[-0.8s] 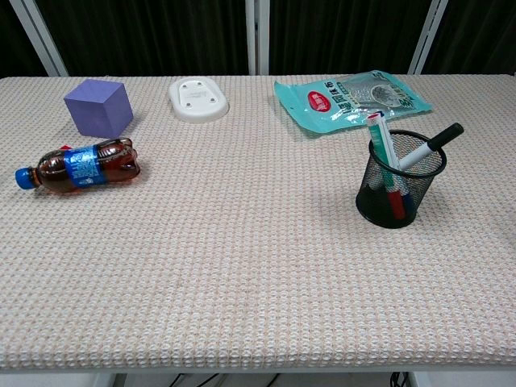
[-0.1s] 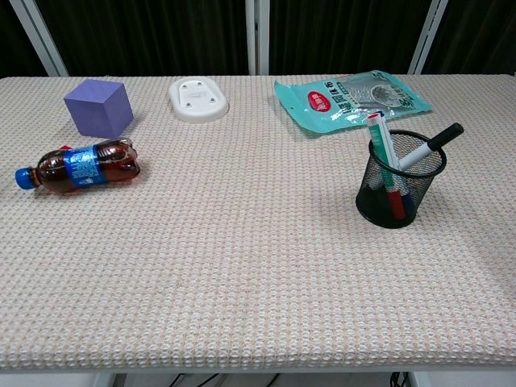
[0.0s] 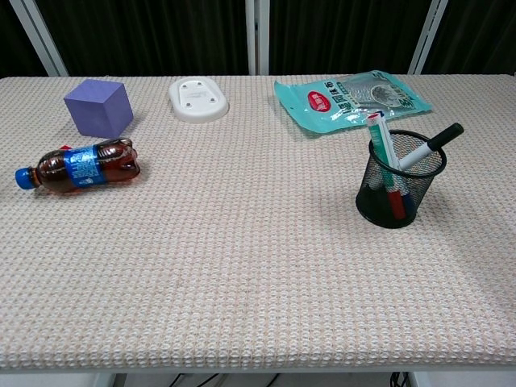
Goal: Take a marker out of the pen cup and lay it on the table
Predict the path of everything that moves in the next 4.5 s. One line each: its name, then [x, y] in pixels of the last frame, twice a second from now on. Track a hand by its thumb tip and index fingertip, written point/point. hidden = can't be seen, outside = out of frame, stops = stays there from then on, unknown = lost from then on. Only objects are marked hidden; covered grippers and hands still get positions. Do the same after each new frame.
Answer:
white marker with black cap: [416, 156] [416, 156] [415, 156] [415, 156] [416, 156] [417, 153] [445, 104] [500, 94] [485, 153] [489, 207]
right robot hand: outside outside [447, 157]/[417, 100] [447, 152]/[426, 118] [447, 146]/[434, 124] [447, 141]/[440, 127] [486, 86]/[479, 74] outside [514, 146]/[506, 131] outside

